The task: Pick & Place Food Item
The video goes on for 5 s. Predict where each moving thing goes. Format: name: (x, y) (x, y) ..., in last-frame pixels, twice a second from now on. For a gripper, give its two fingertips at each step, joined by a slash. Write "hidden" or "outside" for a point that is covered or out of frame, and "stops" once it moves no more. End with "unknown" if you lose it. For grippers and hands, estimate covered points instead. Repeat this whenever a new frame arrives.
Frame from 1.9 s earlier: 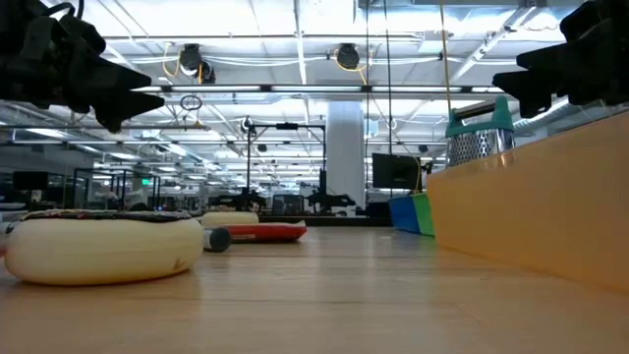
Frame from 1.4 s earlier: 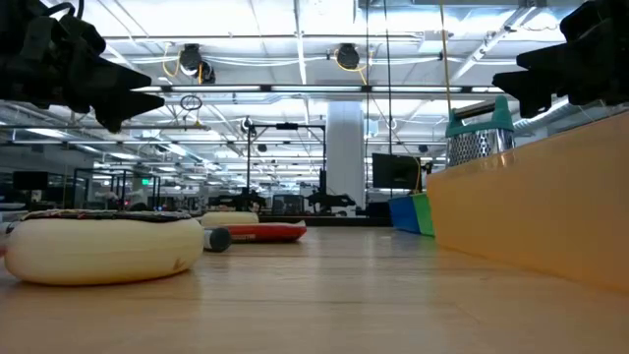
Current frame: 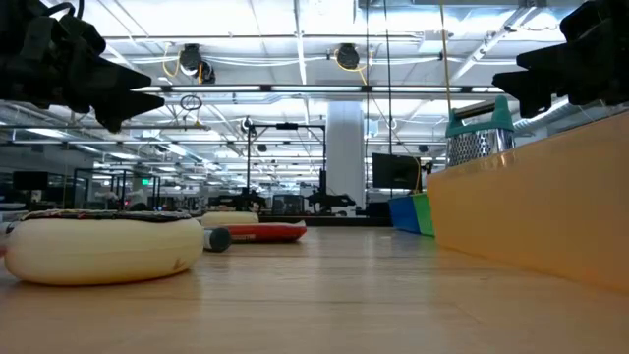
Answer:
red cookie packet: (177, 221) (177, 221) (177, 221) (177, 221) (177, 221) (177, 221) (177, 221) (177, 221) (177, 221) (177, 221) (177, 205)
robot's left gripper: (164, 102)/(151, 84) (164, 102)/(151, 84) (164, 102)/(151, 84) (164, 102)/(151, 84) (164, 58)/(152, 30) (165, 90)/(165, 61) (153, 156)/(170, 142) (130, 211)/(153, 210) (133, 230)/(157, 232) (148, 233)/(149, 233) (168, 193)/(168, 193)

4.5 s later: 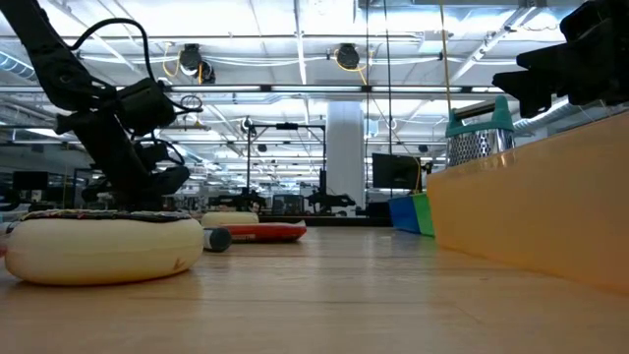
red cookie packet: (177, 221) (177, 205) (185, 209) (190, 218) (190, 218) (190, 218) (190, 218) (192, 218) (201, 210) (222, 130) (236, 56)
robot's left gripper: (148, 233)/(149, 233) (168, 193)/(168, 193) (180, 149)/(180, 149) (156, 188)/(167, 182) (145, 212)/(173, 206) (202, 190)/(227, 183) (208, 222)/(234, 222) (209, 227)/(221, 228) (222, 208)/(222, 208) (254, 104)/(254, 104) (268, 7)/(268, 7)
robot's right gripper: (512, 85)/(490, 100) (512, 85)/(490, 100) (512, 85)/(490, 100) (512, 85)/(490, 100) (512, 85)/(490, 99) (512, 85)/(490, 98) (512, 85)/(490, 99) (512, 85)/(490, 99) (512, 85)/(490, 99) (512, 55)/(490, 79) (503, 40)/(485, 65)

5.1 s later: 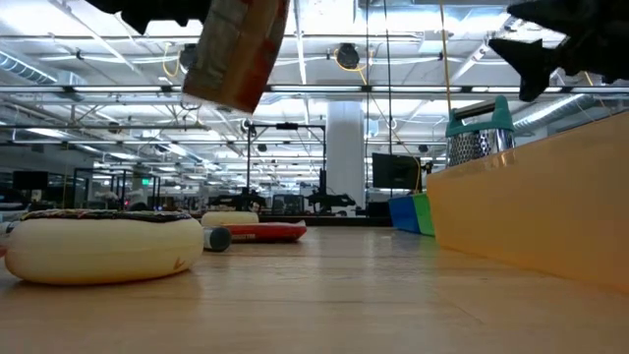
red cookie packet: (239, 41) (272, 48) (277, 57) (276, 57) (280, 61) (366, 39) (498, 40) (539, 141) (570, 141) hidden hidden
robot's left gripper: outside outside outside outside (319, 7)/outside (300, 4)/outside (243, 38)/(242, 10) (245, 60)/(248, 32) (247, 64)/(250, 37) (247, 65)/(250, 37) (243, 82)/(246, 56)
robot's right gripper: (501, 31)/(484, 57) (438, 25)/(427, 45) (337, 3)/(328, 18) (316, 13)/(311, 21) (317, 24)/(317, 24) outside outside (555, 97)/(555, 97) outside/(624, 107) outside/(615, 62) outside

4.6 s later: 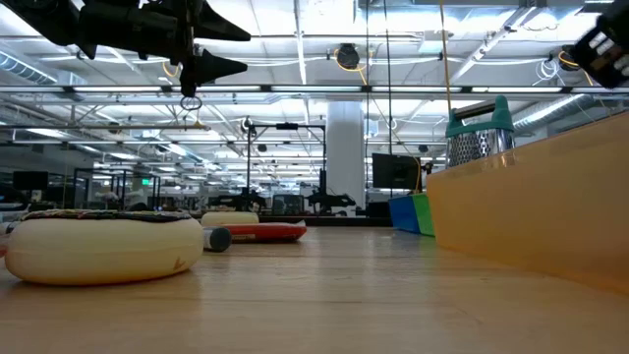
red cookie packet: (240, 232) (240, 232) (240, 232) (240, 232) (242, 231) (247, 229) (271, 150) (257, 88) (231, 35) (214, 29) (197, 23)
robot's left gripper: (247, 65)/(250, 36) (242, 85)/(242, 58) (197, 143)/(188, 127) (172, 208)/(157, 212) (175, 240)/(162, 249) (166, 250)/(165, 251) (214, 142)/(214, 142) outside outside (174, 20)/(174, 20) (141, 6)/(141, 6)
robot's right gripper: outside/(597, 41) outside (484, 4)/(470, 31) (485, 1)/(471, 25) (485, 8)/(470, 30) (484, 12)/(470, 33) (484, 13)/(470, 34) (463, 36)/(455, 53) (441, 69)/(440, 81) (429, 75)/(430, 89) (371, 85)/(376, 96)

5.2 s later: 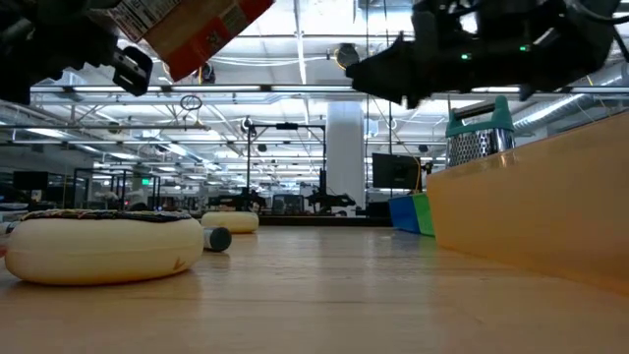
red cookie packet: (189, 15) (185, 23) (186, 25) (189, 21) (196, 20) (202, 20) (211, 23) (257, 10) (411, 1) (572, 22) (570, 76)
robot's left gripper: outside outside outside outside (121, 2)/(121, 2) (126, 7)/(126, 7) (147, 21)/(141, 13) (166, 5)/outside (180, 60)/(176, 42) (180, 72)/(179, 56) (180, 72)/(179, 56)
robot's right gripper: (341, 82)/(345, 92) (280, 51)/(284, 55) (264, 19)/(268, 25) (265, 23)/(263, 28) (266, 11)/(262, 16) (265, 10)/(263, 13) (264, 12)/(264, 12) outside outside outside outside

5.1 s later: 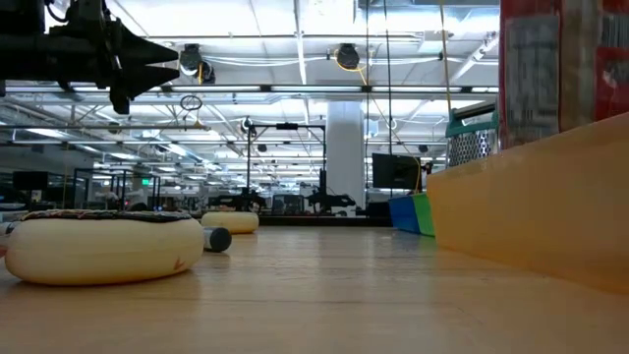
red cookie packet: (570, 87) (531, 120) (527, 133) (537, 142) (546, 144) (544, 146) hidden hidden hidden hidden hidden
robot's left gripper: (180, 72)/(179, 56) (180, 72)/(179, 56) (180, 72)/(179, 56) (180, 72)/(179, 56) (180, 72)/(179, 56) (180, 72)/(179, 56) (180, 72)/(179, 56) (180, 72)/(179, 56) (180, 65)/(177, 44) (161, 18)/outside (88, 28)/outside
robot's right gripper: (587, 6)/(585, 6) (553, 82)/(552, 83) (556, 97)/(554, 98) (574, 101)/(572, 102) (576, 99)/(571, 100) (583, 75)/(567, 83) outside outside outside outside outside

